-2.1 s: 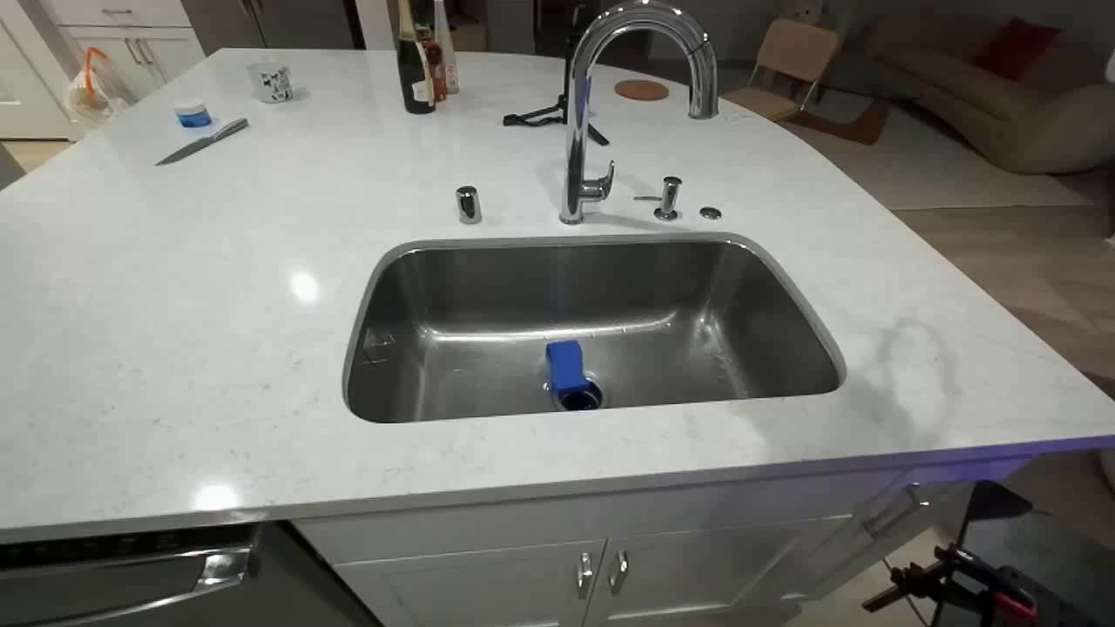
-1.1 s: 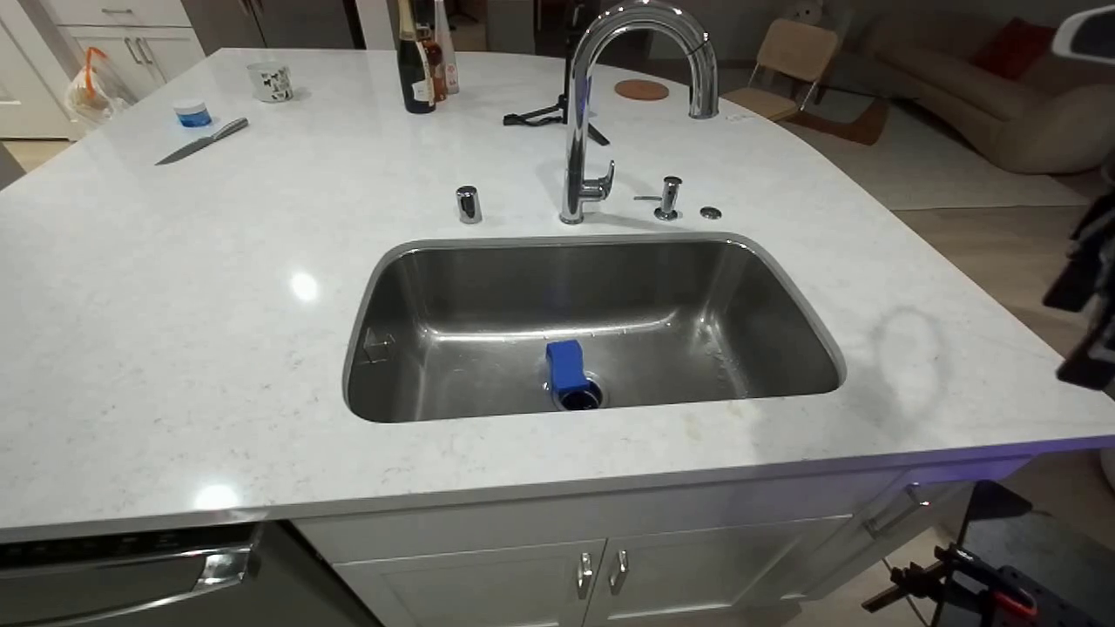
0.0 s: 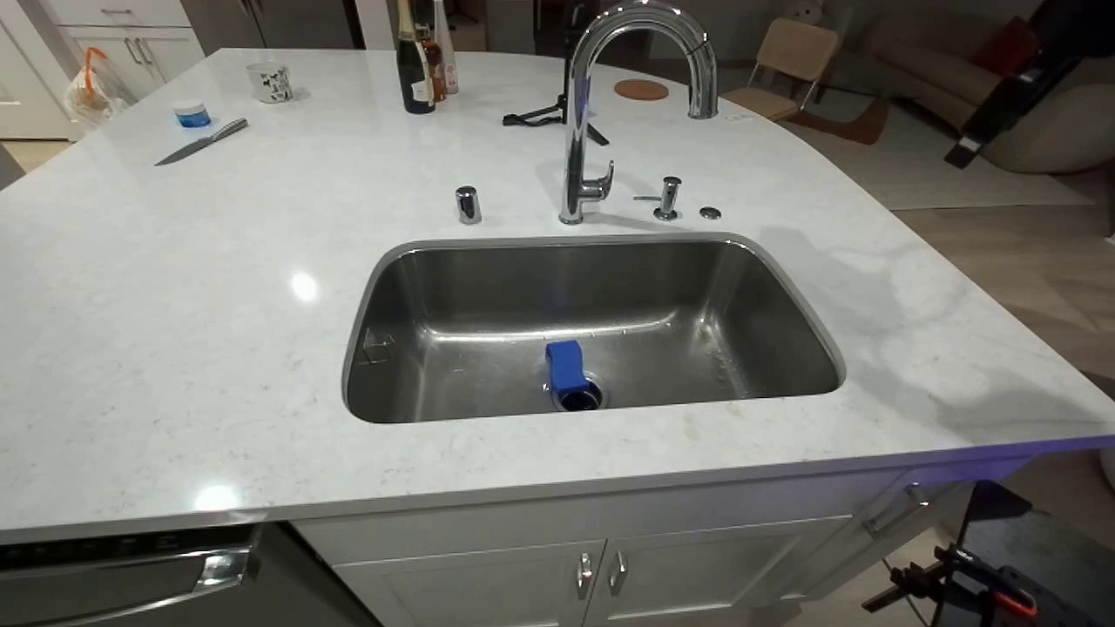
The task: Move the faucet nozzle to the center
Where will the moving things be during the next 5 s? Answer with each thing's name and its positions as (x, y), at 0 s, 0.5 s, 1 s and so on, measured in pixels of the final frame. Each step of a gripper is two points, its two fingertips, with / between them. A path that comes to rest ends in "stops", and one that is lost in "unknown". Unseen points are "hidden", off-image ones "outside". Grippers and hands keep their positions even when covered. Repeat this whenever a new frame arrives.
gripper: (995, 124)/(954, 160) (949, 71)/(895, 101) (913, 25)/(851, 50) (890, 31)/(828, 54) (848, 31)/(784, 48) (799, 12)/(739, 30) outside/(726, 16) (761, 18)/(730, 31) (725, 31)/(724, 32) (712, 28)/(712, 28) (703, 35)/(702, 35)

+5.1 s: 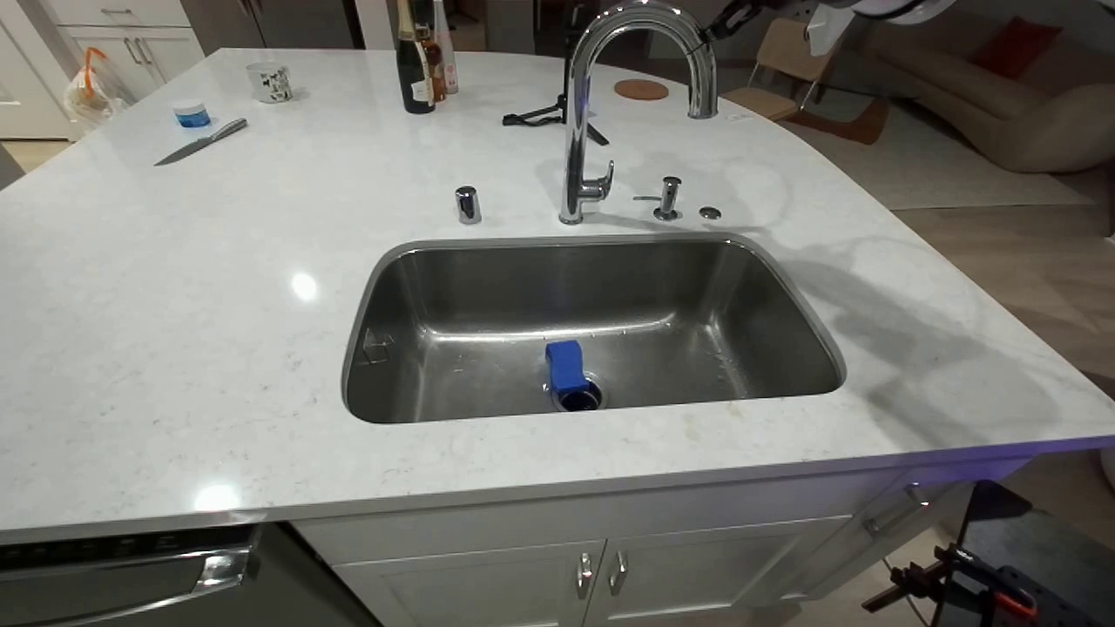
chrome gooseneck faucet: (636, 101) (636, 101) (635, 102) (633, 102) (631, 103) (621, 104) (611, 105) stops
gripper: (702, 38)/(702, 38) (702, 45)/(702, 45) (699, 38)/(699, 38) (698, 41)/(697, 41) (689, 40)/(689, 40) (646, 59)/(645, 59) (672, 74)/(672, 74) (719, 33)/(719, 33) (685, 60)/(685, 60) (649, 76)/(649, 76) (647, 70)/(647, 71)

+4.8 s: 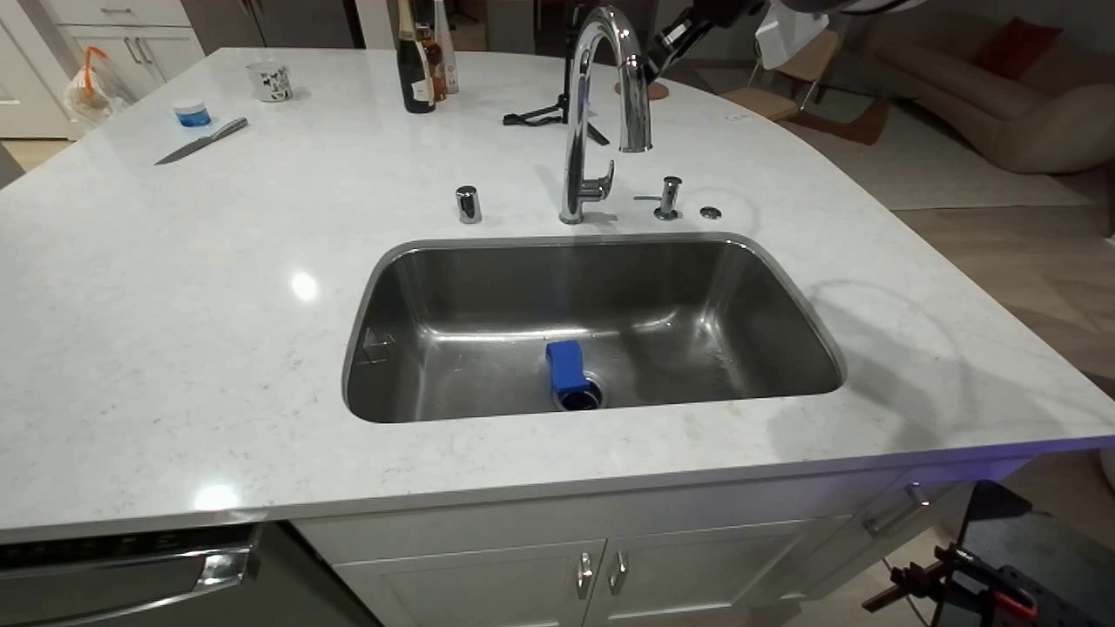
gripper: (644, 76)/(644, 77) (651, 70)/(650, 71) (646, 81)/(645, 81) (644, 82)/(644, 82) (644, 82)/(644, 82) (640, 84)/(640, 84) (612, 92)/(611, 93) (623, 108)/(623, 108) (710, 89)/(709, 89) (765, 61)/(765, 62) (794, 35)/(791, 62)

